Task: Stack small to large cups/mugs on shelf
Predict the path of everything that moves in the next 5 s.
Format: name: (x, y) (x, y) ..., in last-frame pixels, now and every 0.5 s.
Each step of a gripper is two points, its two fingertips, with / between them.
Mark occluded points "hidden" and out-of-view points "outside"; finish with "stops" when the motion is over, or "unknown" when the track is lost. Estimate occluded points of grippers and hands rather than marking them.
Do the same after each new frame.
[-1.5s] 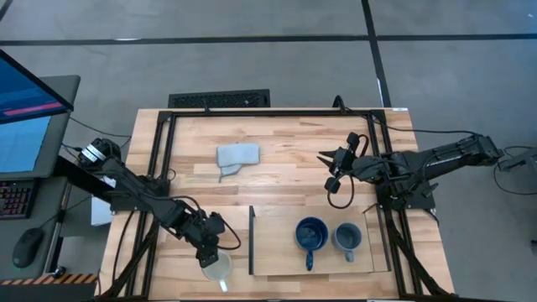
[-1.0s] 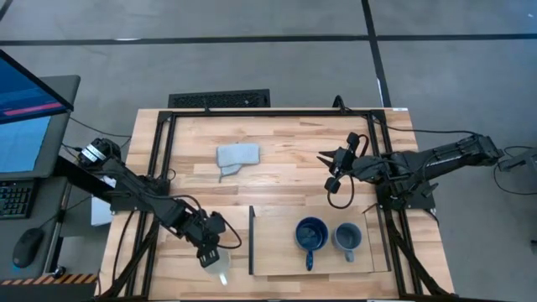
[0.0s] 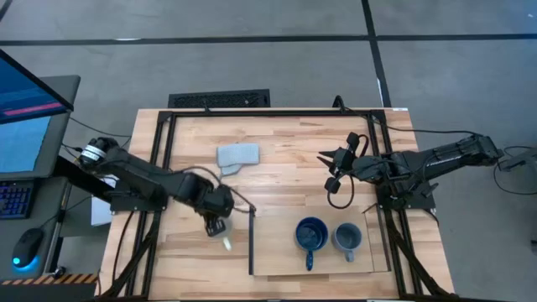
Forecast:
white mug: (220, 227) (238, 193) (256, 158) (267, 163) (270, 177) (270, 186) (271, 191) (272, 196) (270, 211) (270, 225) (271, 234)
robot's left gripper: (218, 214)/(218, 214) (225, 161)/(225, 161) (248, 143)/(248, 143) (265, 150)/(265, 150) (270, 166)/(270, 166) (273, 174)/(273, 174) (272, 178)/(272, 178) (272, 177)/(272, 177) (273, 198)/(273, 198) (272, 213)/(272, 213) (273, 221)/(273, 221)

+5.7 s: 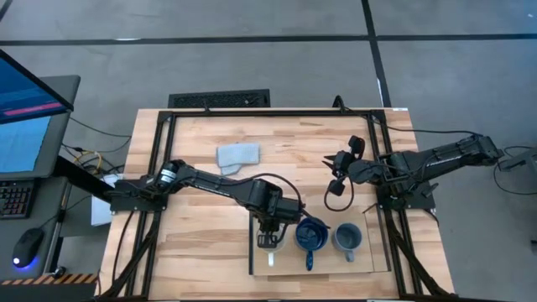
robot's left gripper: (273, 225)/(273, 227) (274, 225)/(274, 227) (274, 224)/(273, 228) (274, 215)/(273, 225) (272, 162)/(272, 172) (262, 113)/(264, 124) (241, 99)/(244, 109) (213, 102)/(218, 111) (192, 111)/(198, 119) (191, 122)/(196, 129) (191, 121)/(197, 128)
robot's right gripper: (322, 162)/(324, 157) (322, 162)/(324, 157) (322, 162)/(324, 157) (322, 162)/(324, 157) (322, 161)/(324, 156) (330, 143)/(333, 138) (350, 123)/(354, 119) (359, 117)/(363, 113) (361, 113)/(365, 109) (364, 111)/(368, 108) (367, 114)/(371, 111)

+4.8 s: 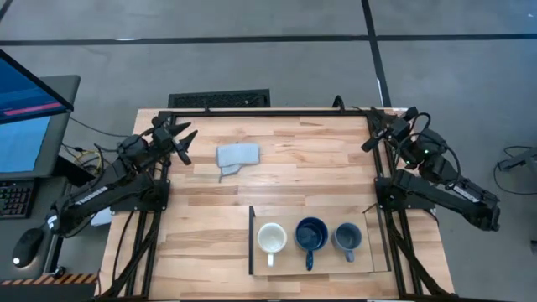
robot's left gripper: (191, 123)/(197, 129) (192, 122)/(197, 129) (192, 125)/(198, 132) (183, 126)/(188, 133) (189, 127)/(194, 133) (191, 129)/(196, 135) (192, 130)/(197, 136) (193, 132)/(199, 137) stops
robot's right gripper: (367, 111)/(371, 107) (373, 114)/(377, 111) (372, 115)/(377, 112) (372, 115)/(376, 112) (371, 115)/(376, 112) (364, 119)/(368, 117) (360, 122)/(364, 119) stops

